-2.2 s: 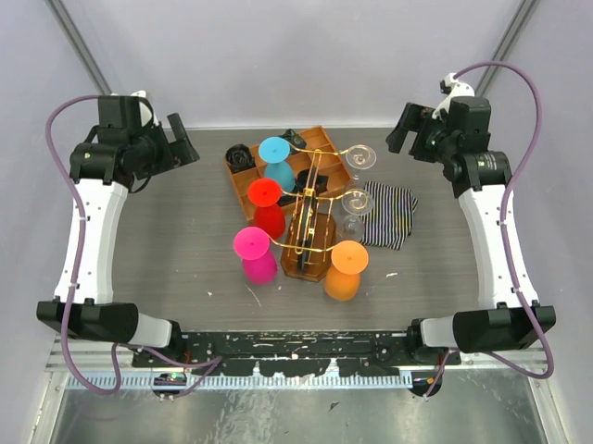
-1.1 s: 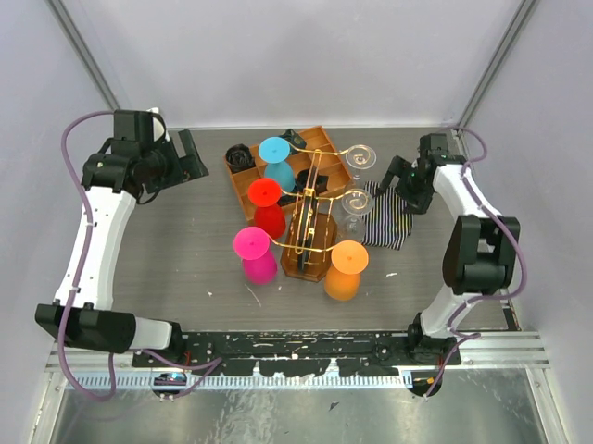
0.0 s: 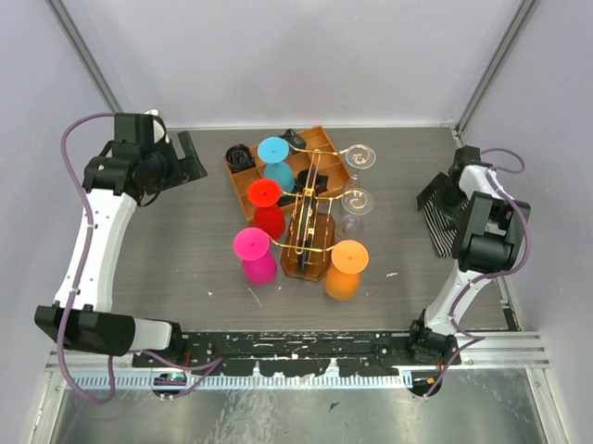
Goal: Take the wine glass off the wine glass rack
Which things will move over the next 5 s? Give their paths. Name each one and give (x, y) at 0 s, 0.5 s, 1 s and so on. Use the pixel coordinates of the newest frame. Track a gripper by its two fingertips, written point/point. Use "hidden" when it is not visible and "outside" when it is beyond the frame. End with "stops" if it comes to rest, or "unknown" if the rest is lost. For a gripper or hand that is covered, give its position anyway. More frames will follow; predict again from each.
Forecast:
wooden compartment tray: (287, 175) (287, 175) (287, 175) (256, 180) (200, 188) (201, 187) (201, 187) (201, 187) (200, 187) (181, 206) (166, 223)
robot's left gripper: (172, 183)/(204, 172) (207, 148)/(234, 138) (214, 184)/(241, 178) (177, 208)/(202, 197) (154, 201)/(178, 183) (191, 157)/(218, 145) (199, 190)/(227, 184) (197, 192)/(223, 183) (187, 197)/(212, 186) (170, 222)/(182, 197) (159, 197)/(168, 169)
robot's right gripper: (420, 210)/(445, 229) (419, 153)/(450, 171) (416, 164)/(448, 182) (414, 167)/(446, 185) (412, 175)/(444, 193) (414, 175)/(447, 192) (408, 183)/(440, 200) (405, 184)/(436, 200) (404, 184)/(435, 200) (400, 189)/(431, 204) (397, 192)/(428, 207)

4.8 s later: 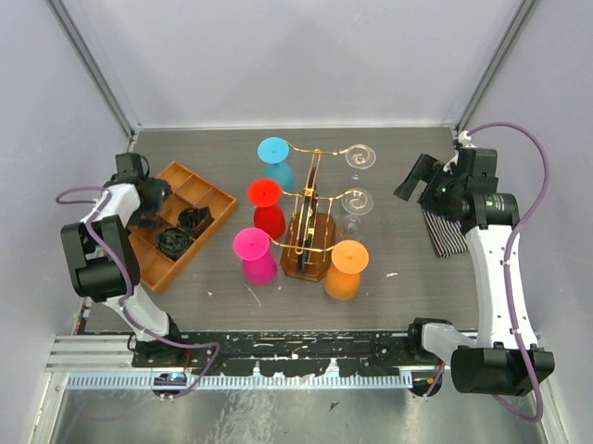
wooden compartment tray: (166, 223) (166, 223) (166, 223) (166, 223) (166, 223) (148, 215) (139, 205) stops
robot's left gripper: (161, 222)/(165, 193) (171, 158)/(192, 137) (190, 205)/(219, 199) (180, 211)/(209, 208) (182, 214)/(211, 210) (157, 195)/(180, 181) (153, 193)/(175, 177) (183, 157)/(211, 142) (191, 176)/(221, 162) (189, 186)/(219, 173) (189, 187)/(219, 174)
robot's right gripper: (397, 192)/(428, 207) (398, 192)/(429, 207) (397, 193)/(428, 208) (397, 195)/(428, 209) (397, 195)/(428, 210) (397, 199)/(429, 213) (403, 185)/(436, 200) (403, 180)/(435, 195) (386, 159)/(408, 173) (376, 152)/(387, 162) (369, 154)/(375, 160)

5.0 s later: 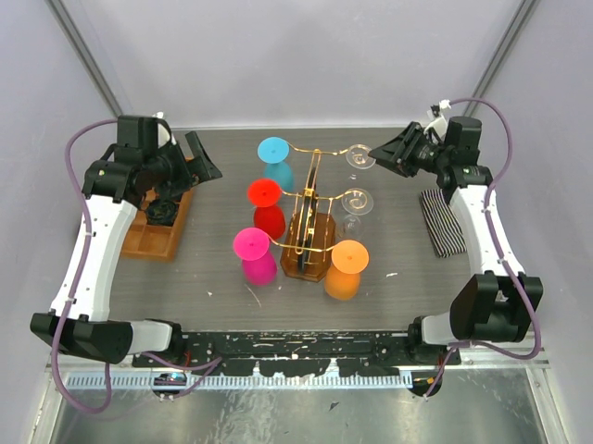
clear wine glass: (355, 175) (356, 173) (366, 172) (361, 172) (356, 173) (351, 173) (392, 178) (403, 139) (351, 104) (287, 121) (265, 139)
robot's left gripper: (189, 187)/(219, 174) (189, 193)/(220, 180) (188, 196)/(219, 183) (188, 201)/(219, 188) (188, 204)/(219, 190) (186, 206)/(217, 192) (180, 205)/(213, 194) (189, 146)/(220, 132) (232, 97)/(250, 75) (254, 101)/(269, 79) (255, 113)/(270, 92)
robot's right gripper: (370, 154)/(376, 160) (366, 157)/(367, 158) (373, 154)/(374, 155) (376, 149)/(376, 150) (356, 146)/(356, 148) (358, 152)/(359, 153) (393, 163)/(394, 164) (411, 124)/(413, 125) (352, 112)/(354, 110) (287, 155)/(288, 152) (267, 175)/(268, 172)

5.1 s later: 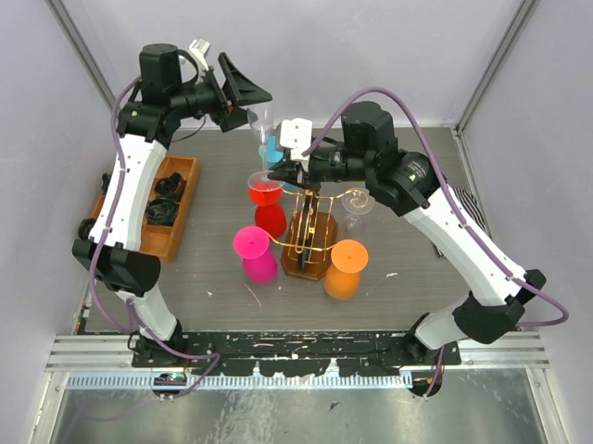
clear wine glass: (263, 142) (264, 144) (262, 145) (258, 140) (254, 134) (221, 116) (220, 139) (218, 150) stops
robot's left gripper: (257, 117)/(270, 96) (259, 123)/(271, 106) (259, 126)/(272, 108) (260, 124)/(270, 110) (244, 117)/(252, 103) (192, 84)/(201, 68) (195, 109)/(213, 101) (194, 124)/(213, 121) (199, 123)/(217, 121) (193, 131)/(222, 126) (190, 131)/(220, 124)
robot's right gripper: (268, 174)/(268, 171) (270, 175)/(270, 173) (269, 177)/(269, 174) (270, 179)/(270, 173) (275, 186)/(285, 148) (296, 179)/(316, 138) (357, 119)/(395, 109) (346, 126)/(380, 123) (343, 134)/(376, 133) (339, 136)/(370, 136) (311, 139)/(328, 144)

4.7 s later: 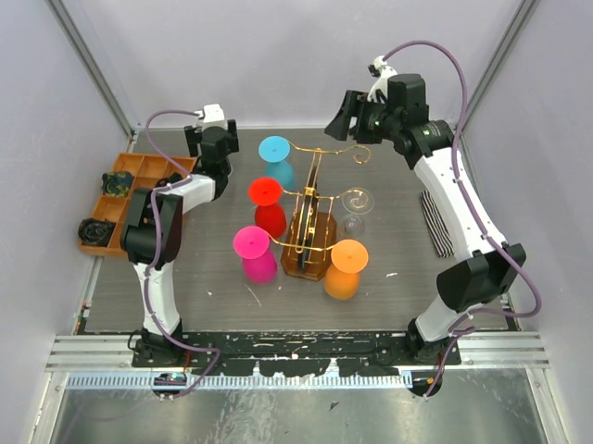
blue plastic wine glass: (277, 165) (277, 165) (277, 165) (278, 163) (281, 157) (284, 155) (292, 156) (293, 160) (288, 148) (275, 136) (261, 137)
robot's left gripper: (195, 137)/(224, 132) (189, 126)/(219, 119) (188, 125)/(220, 117) (178, 131)/(211, 121) (168, 140)/(202, 129) (166, 146)/(200, 135) (168, 151)/(203, 140) (187, 144)/(219, 132) (209, 103)/(239, 87) (242, 114)/(266, 98) (243, 123)/(267, 108)
robot's right gripper: (327, 131)/(349, 133) (298, 144)/(312, 148) (279, 151)/(290, 155) (279, 150)/(284, 152) (276, 149)/(277, 149) (283, 140)/(283, 140) (292, 145)/(292, 145) (296, 156)/(297, 156) (294, 150)/(294, 150) (279, 168)/(279, 167) (265, 172)/(265, 172)

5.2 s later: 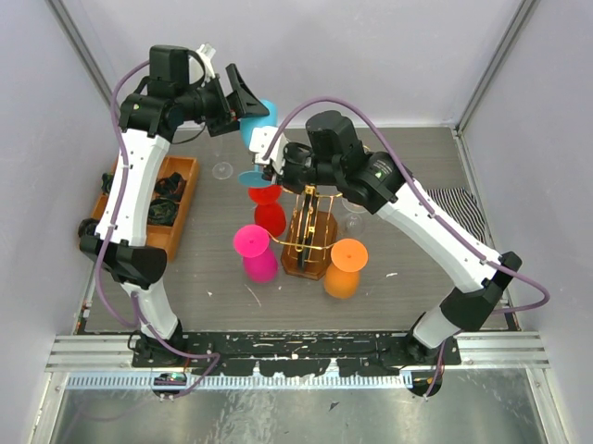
blue plastic wine glass: (258, 140) (250, 142) (227, 146) (204, 170) (198, 181) (208, 178) (208, 182) (213, 188) (214, 192) stops
robot's left gripper: (243, 126)/(267, 111) (247, 130)/(267, 118) (232, 128)/(253, 119) (180, 151)/(204, 142) (177, 159)/(200, 154) (190, 160)/(214, 158) (191, 165)/(215, 161) (189, 170)/(219, 164) (194, 177)/(225, 171) (180, 172)/(214, 163) (161, 174)/(197, 164)
robot's right gripper: (263, 175)/(263, 174) (260, 177)/(260, 176) (251, 185)/(258, 157) (263, 168)/(284, 132) (293, 147)/(325, 127) (299, 146)/(332, 129) (301, 152)/(334, 137) (301, 155)/(333, 140) (299, 157)/(329, 143) (285, 173)/(302, 169) (277, 187)/(294, 186)

